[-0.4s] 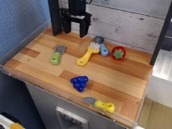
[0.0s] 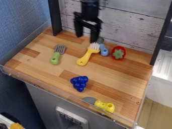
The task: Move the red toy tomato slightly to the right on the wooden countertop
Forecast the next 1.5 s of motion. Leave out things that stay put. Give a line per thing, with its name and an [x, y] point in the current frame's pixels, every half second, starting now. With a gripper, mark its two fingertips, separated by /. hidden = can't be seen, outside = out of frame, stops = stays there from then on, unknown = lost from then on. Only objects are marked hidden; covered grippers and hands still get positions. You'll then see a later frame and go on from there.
red toy tomato: [119, 53] [119, 53] [120, 54] [125, 56]
black robot gripper: [80, 36]/[93, 42] [106, 42]/[119, 51] [114, 48]/[129, 56] [116, 57]/[131, 65]

